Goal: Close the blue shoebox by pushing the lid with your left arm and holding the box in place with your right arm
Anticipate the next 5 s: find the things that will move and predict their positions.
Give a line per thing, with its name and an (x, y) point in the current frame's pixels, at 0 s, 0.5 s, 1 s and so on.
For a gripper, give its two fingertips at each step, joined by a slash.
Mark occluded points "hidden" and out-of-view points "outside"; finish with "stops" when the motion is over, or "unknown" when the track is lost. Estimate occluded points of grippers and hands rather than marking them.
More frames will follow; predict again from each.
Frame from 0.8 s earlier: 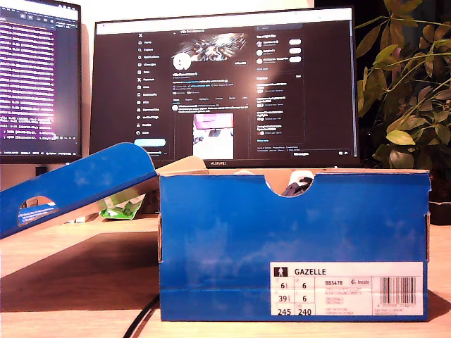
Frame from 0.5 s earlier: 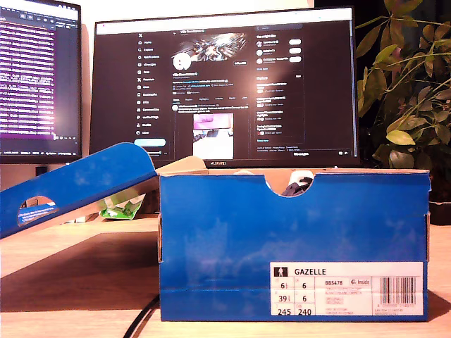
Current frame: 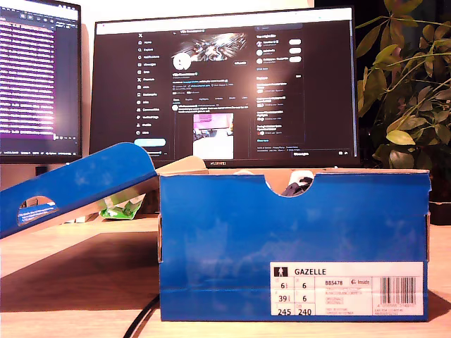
blue shoebox: (293, 245) (295, 243) (295, 243) (295, 243) (299, 243) (296, 242) (276, 243) (269, 244) stops
blue shoebox lid: (74, 192) (73, 188) (73, 188) (73, 188) (76, 187) (83, 158) (104, 96) (185, 74) (264, 102) (276, 161) (276, 170)
left gripper: outside outside outside outside outside outside (131, 80)/(143, 73) (221, 48)/(230, 46) outside (140, 61)/(144, 55) outside
right gripper: outside outside outside outside outside (401, 212)/(395, 207) (384, 200)/(378, 194) (362, 140)/(357, 134) (356, 99)/(352, 93) (357, 96)/(352, 92) outside

